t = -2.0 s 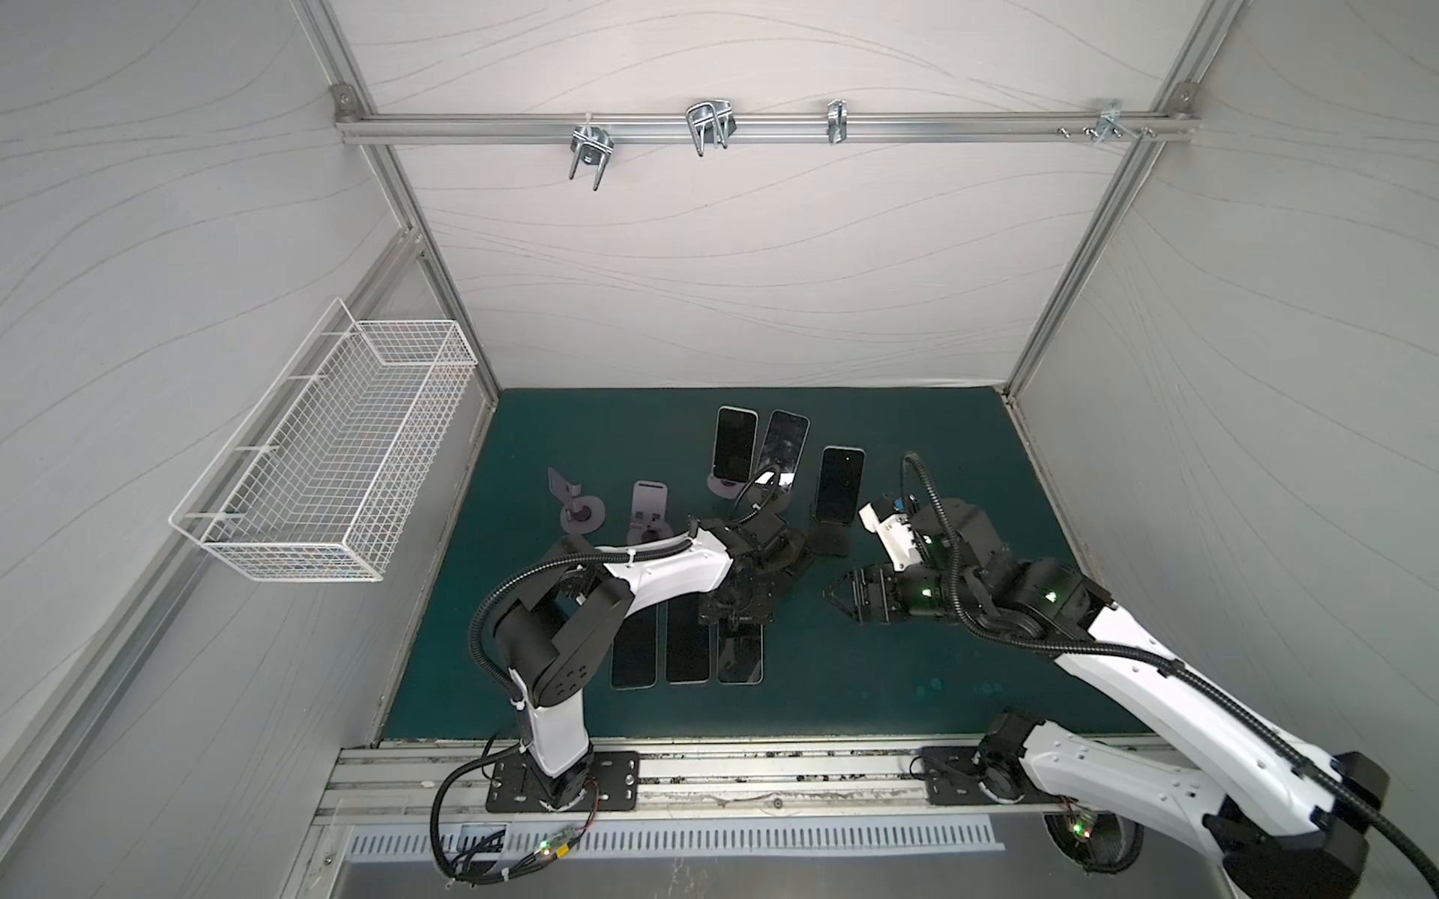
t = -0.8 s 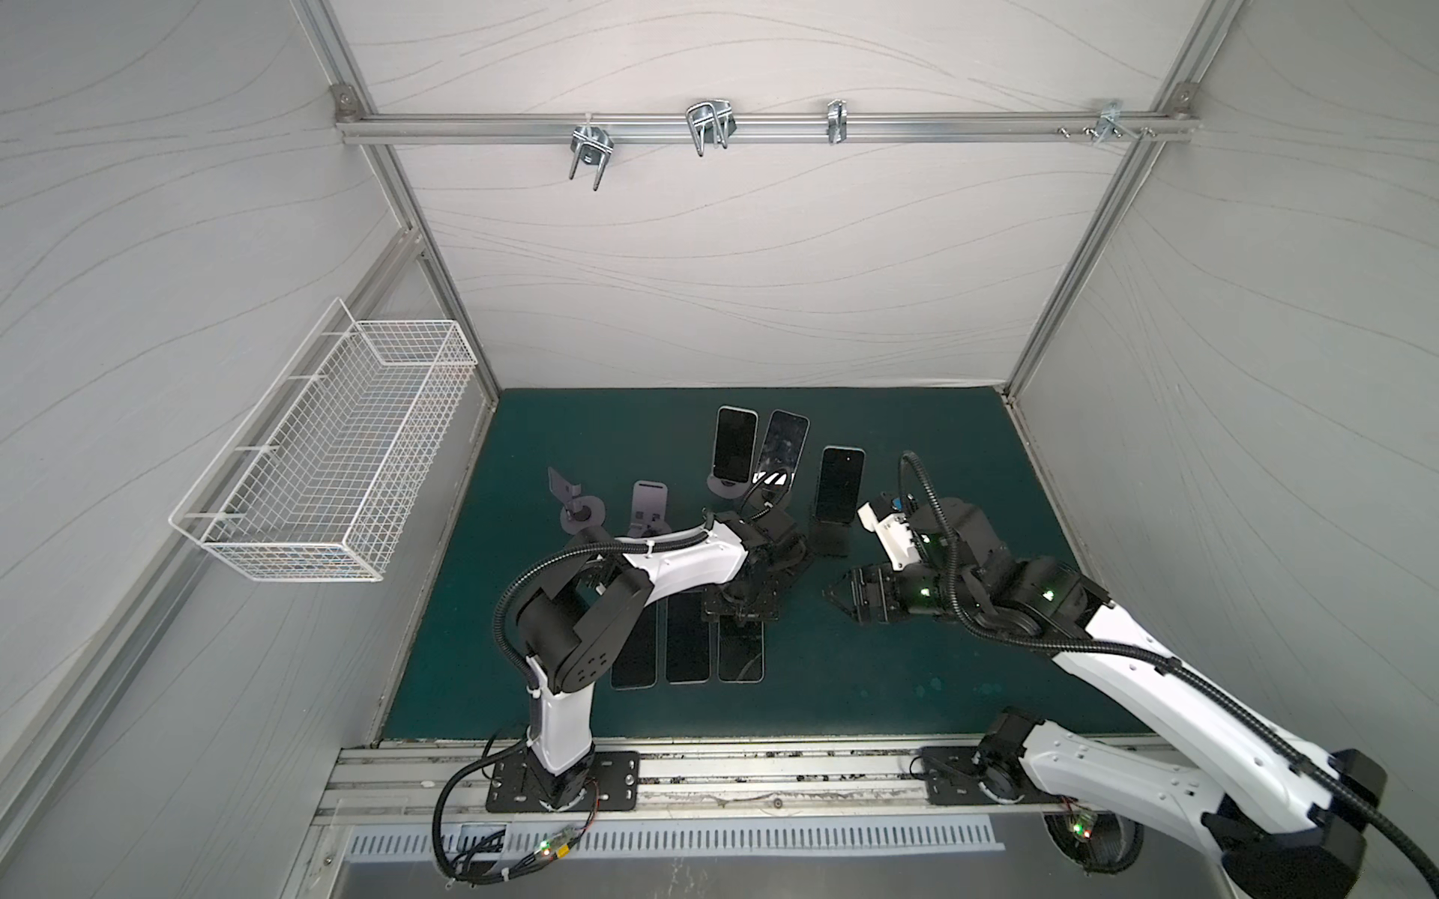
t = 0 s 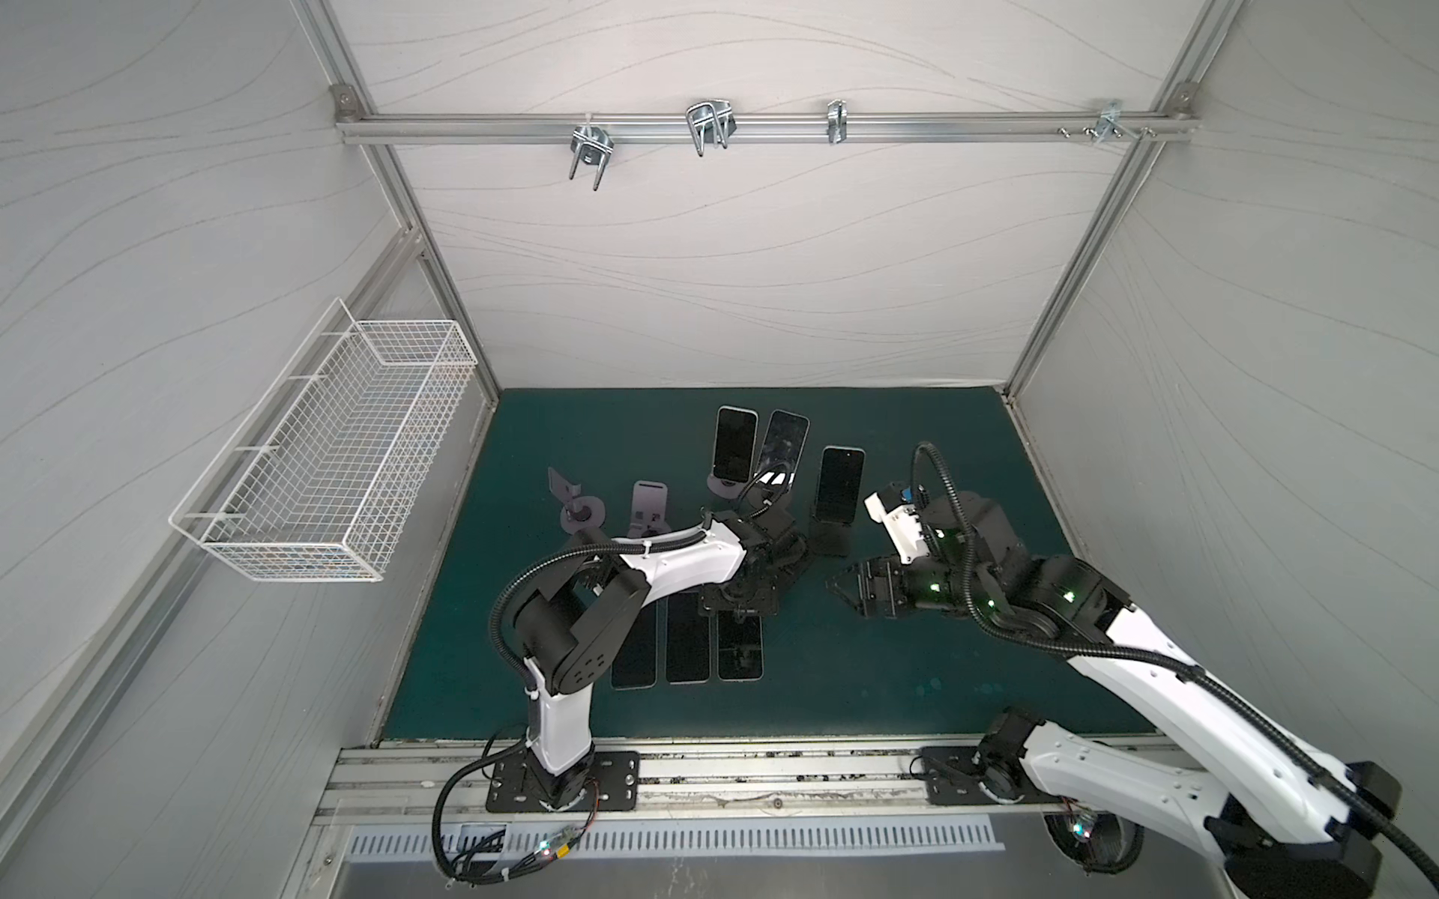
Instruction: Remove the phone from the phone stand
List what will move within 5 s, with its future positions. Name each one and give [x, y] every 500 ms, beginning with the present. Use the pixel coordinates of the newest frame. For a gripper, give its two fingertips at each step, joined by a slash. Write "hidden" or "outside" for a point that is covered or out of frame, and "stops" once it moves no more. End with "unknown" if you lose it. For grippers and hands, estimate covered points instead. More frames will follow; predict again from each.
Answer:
left gripper: [708, 616]/[769, 616] [706, 595]/[766, 595] [698, 587]/[756, 587] [682, 589]/[733, 590] [681, 596]/[717, 607] [694, 600]/[710, 626] [717, 595]/[720, 632] [745, 587]/[741, 628] stops
right gripper: [825, 580]/[830, 593] [839, 577]/[844, 593] [850, 573]/[855, 589] [854, 571]/[859, 587] [840, 559]/[846, 576] [820, 539]/[828, 558] [821, 512]/[830, 536] [831, 488]/[845, 515] [820, 479]/[847, 504] [815, 476]/[852, 496] [813, 474]/[855, 491]

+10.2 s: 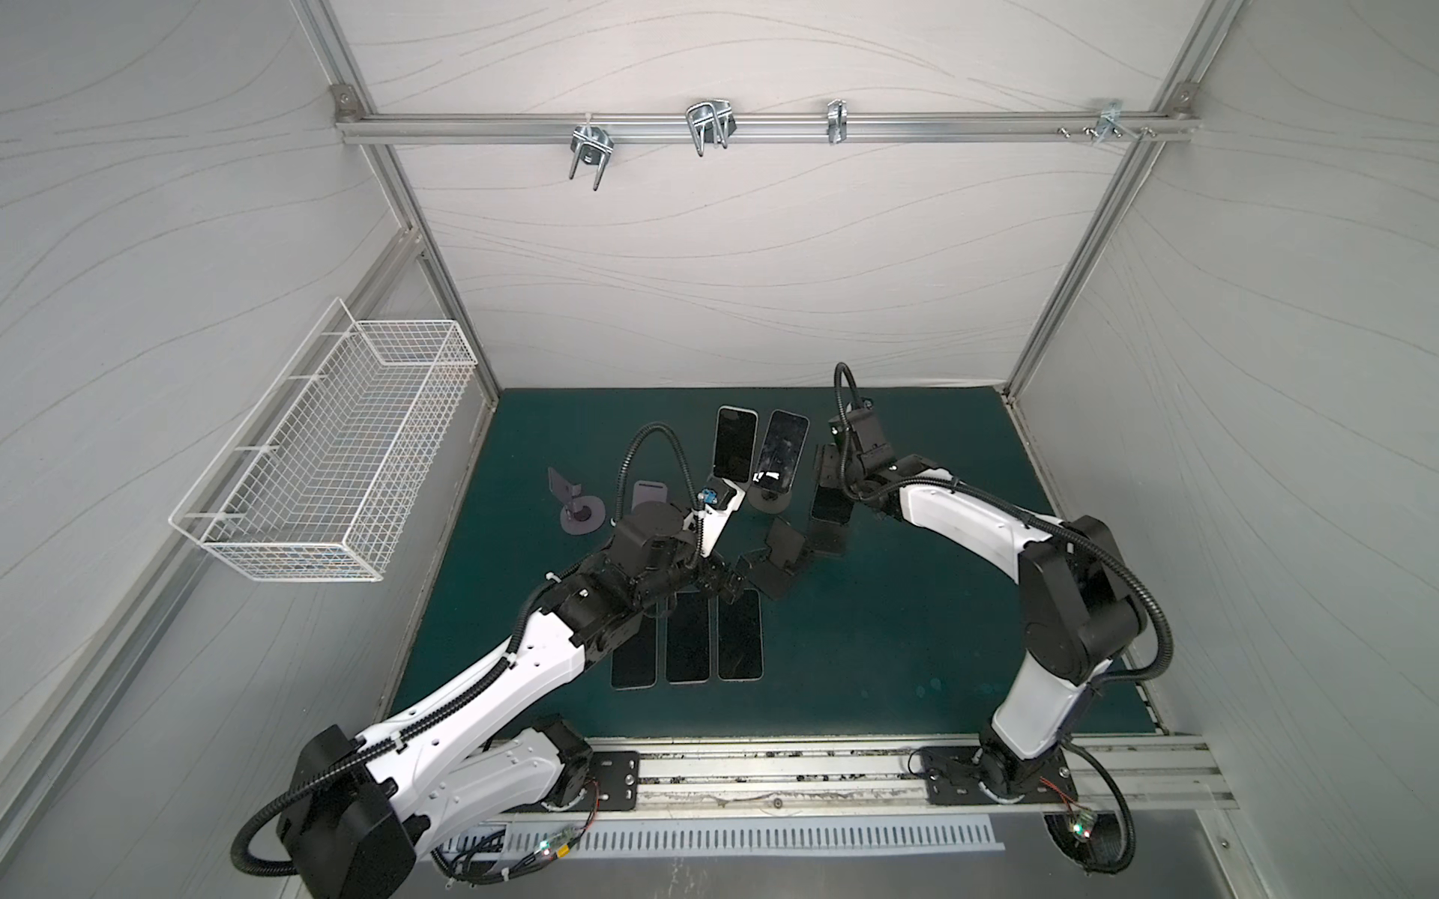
black smartphone: [836, 483] [839, 483] [841, 481] [857, 481] [863, 539] [845, 612] [826, 643] [815, 648] stops
left gripper: [740, 560]/[740, 598] [740, 560]/[740, 598] [737, 555]/[737, 593] [728, 560]/[728, 598] [724, 591]/[709, 631] [730, 607]/[697, 652] [725, 607]/[692, 656] stops
right gripper: [816, 472]/[859, 481] [816, 472]/[861, 481] [818, 470]/[863, 479] [834, 472]/[881, 479] [839, 530]/[887, 534] [821, 599]/[870, 601] [801, 627]/[850, 629] [791, 629]/[839, 632] [790, 629]/[837, 631] [786, 623]/[835, 625] [781, 619]/[831, 621]

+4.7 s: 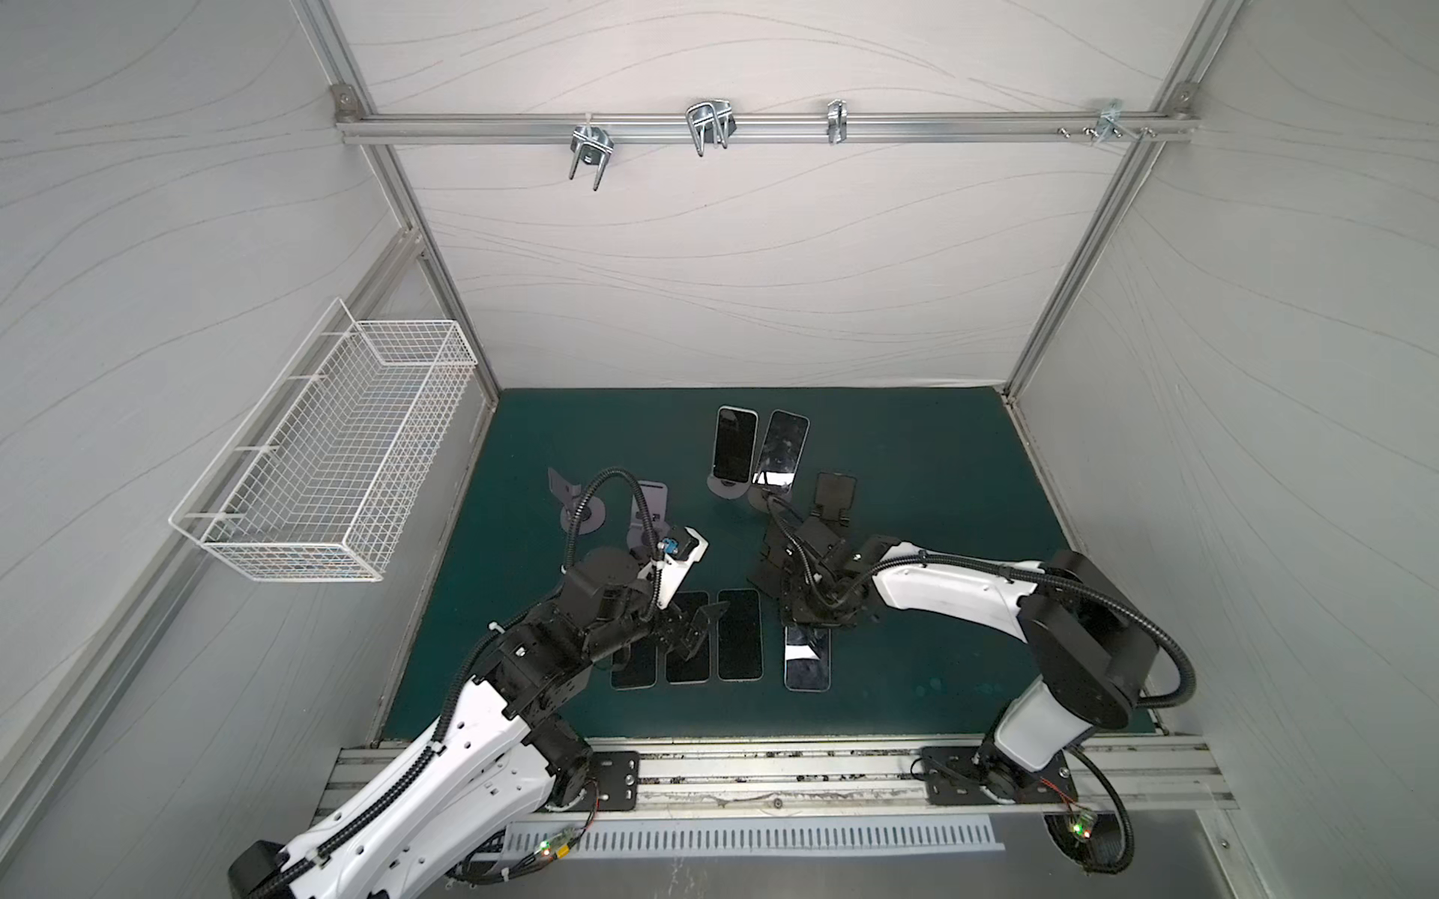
left gripper: [717, 605]/[690, 652] [717, 605]/[690, 652] [718, 605]/[689, 652] [719, 605]/[688, 652] [719, 604]/[688, 652] [718, 603]/[688, 650] [717, 602]/[688, 650] [716, 600]/[691, 645] [713, 594]/[696, 636] [732, 556]/[731, 589] [736, 511]/[756, 531]
right gripper: [782, 620]/[832, 623] [780, 618]/[830, 620] [783, 620]/[829, 624] [786, 622]/[828, 627] [793, 630]/[829, 637] [792, 634]/[827, 642] [790, 634]/[823, 643] [794, 628]/[823, 637] [803, 620]/[827, 631] [806, 570]/[822, 583] [806, 515]/[816, 530]

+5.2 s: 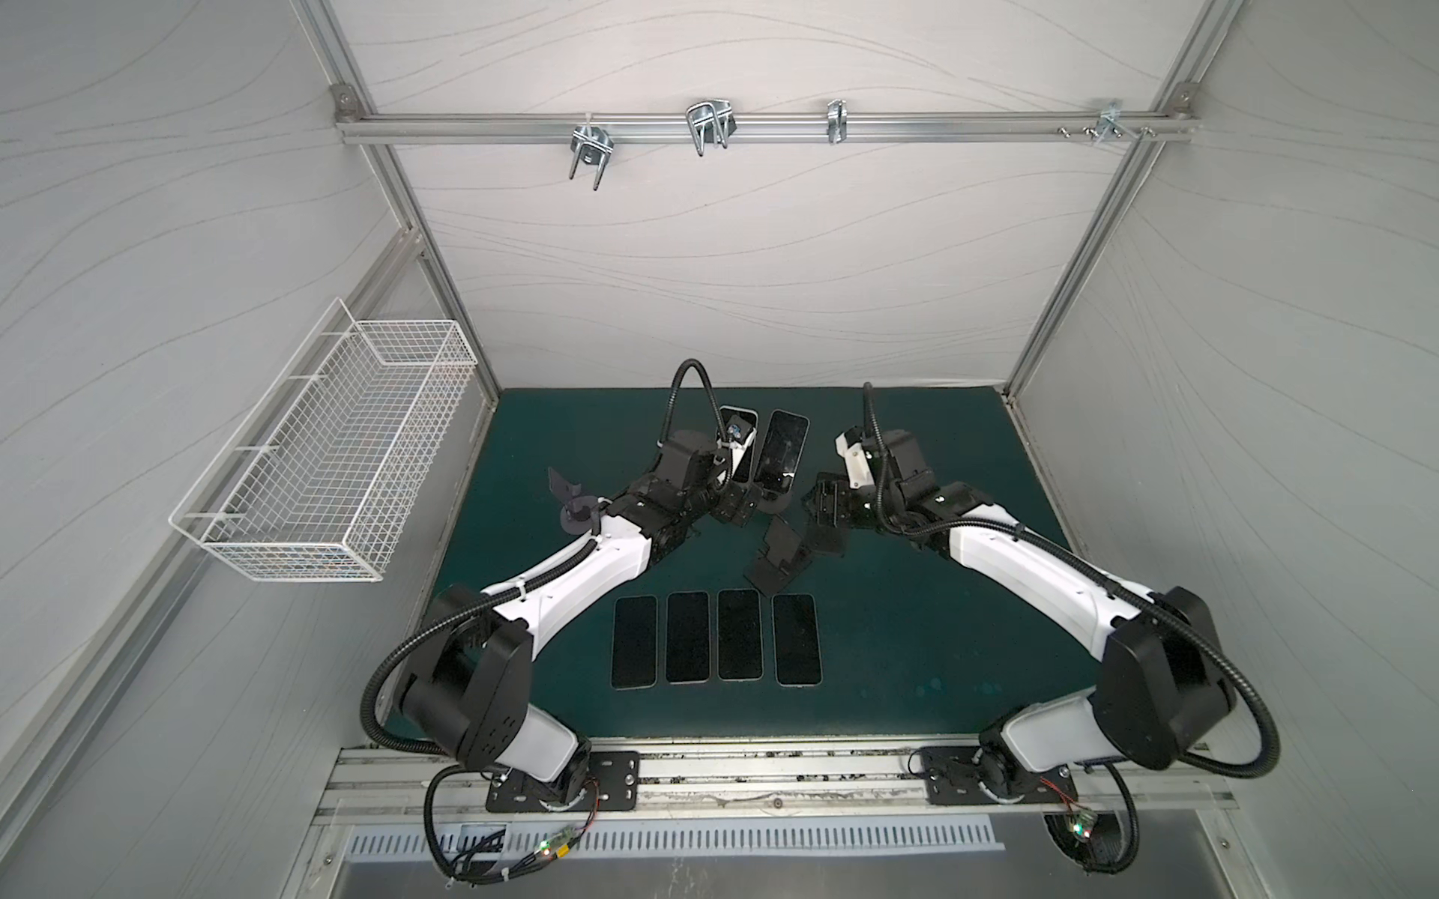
left gripper: [728, 494]/[758, 506] [719, 467]/[762, 474] [713, 456]/[759, 462] stops
right gripper: [805, 497]/[814, 510] [807, 463]/[814, 476] [799, 452]/[805, 466] [793, 447]/[797, 461] [790, 447]/[795, 461] [789, 449]/[793, 462] [787, 451]/[792, 464] [788, 450]/[792, 463] [791, 445]/[796, 459] [796, 441]/[800, 454] [801, 438]/[803, 452]

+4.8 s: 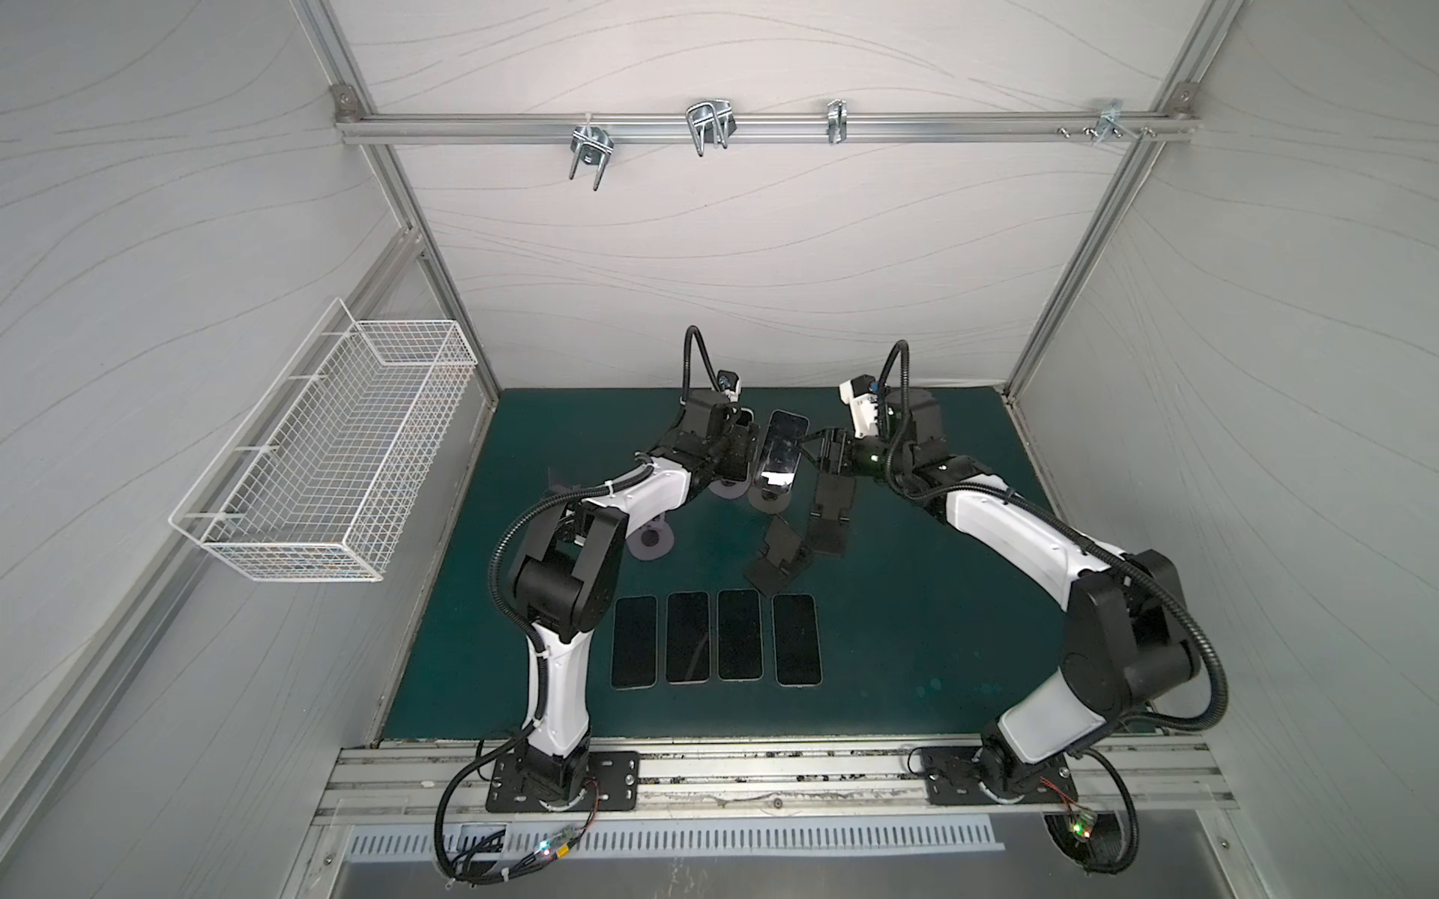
silver-edged black smartphone: [733, 445] [731, 445] [731, 443] [731, 443] [731, 443] [732, 429] [727, 417] [711, 423] [695, 458] [635, 543] [599, 600]
left gripper: [713, 449]/[753, 454] [713, 449]/[751, 454] [713, 449]/[751, 454] [713, 449]/[751, 454] [713, 449]/[751, 454] [713, 434]/[752, 439] [707, 421]/[749, 426] [689, 427]/[735, 432] [671, 461]/[720, 467] [610, 547]/[660, 552] [574, 604]/[626, 607]
right gripper: [801, 438]/[803, 452] [801, 438]/[803, 452] [798, 438]/[801, 452] [798, 438]/[801, 452] [798, 438]/[801, 452] [794, 445]/[798, 459] [790, 452]/[795, 465] [796, 469]/[802, 486] [812, 511]/[819, 531] [769, 570]/[782, 592] [749, 596]/[766, 617]

